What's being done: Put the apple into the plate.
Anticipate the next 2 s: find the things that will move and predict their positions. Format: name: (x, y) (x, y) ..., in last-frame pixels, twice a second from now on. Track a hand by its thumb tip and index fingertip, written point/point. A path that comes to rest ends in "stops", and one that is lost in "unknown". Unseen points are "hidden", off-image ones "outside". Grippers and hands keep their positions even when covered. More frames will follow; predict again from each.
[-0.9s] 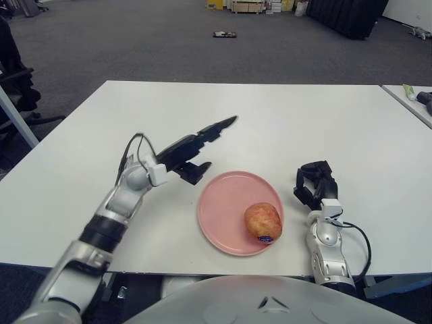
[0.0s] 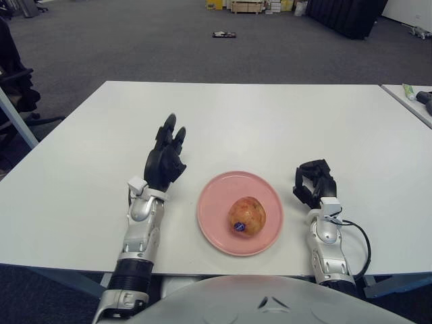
red apple: (247, 217) (245, 219) (242, 221) (240, 222) (239, 223)
left robot hand: (185, 166)/(173, 114) (177, 164)/(176, 132) (169, 161)/(178, 150) (167, 163)/(177, 159) (168, 168)/(175, 162)

